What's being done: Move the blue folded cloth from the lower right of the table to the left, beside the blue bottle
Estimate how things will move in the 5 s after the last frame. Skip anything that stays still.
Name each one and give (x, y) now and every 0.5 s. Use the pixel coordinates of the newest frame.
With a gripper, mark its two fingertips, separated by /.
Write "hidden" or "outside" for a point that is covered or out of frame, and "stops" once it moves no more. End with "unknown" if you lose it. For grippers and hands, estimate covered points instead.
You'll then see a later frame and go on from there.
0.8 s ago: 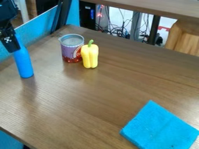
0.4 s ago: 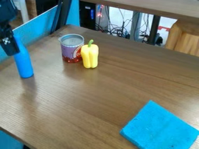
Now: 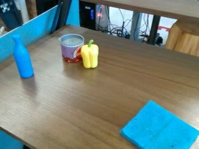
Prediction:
blue folded cloth: (161, 133) (161, 133) (161, 133) (161, 133) (161, 133) (157, 128) (153, 121) (113, 108) (73, 96) (55, 91) (51, 92)
black robot gripper: (11, 29)/(21, 26) (54, 70)/(66, 67) (119, 122)/(131, 119) outside outside outside (158, 145)/(168, 143) (119, 128)/(127, 124) (80, 111)/(86, 105) (64, 95)/(69, 88) (62, 80)/(68, 73)

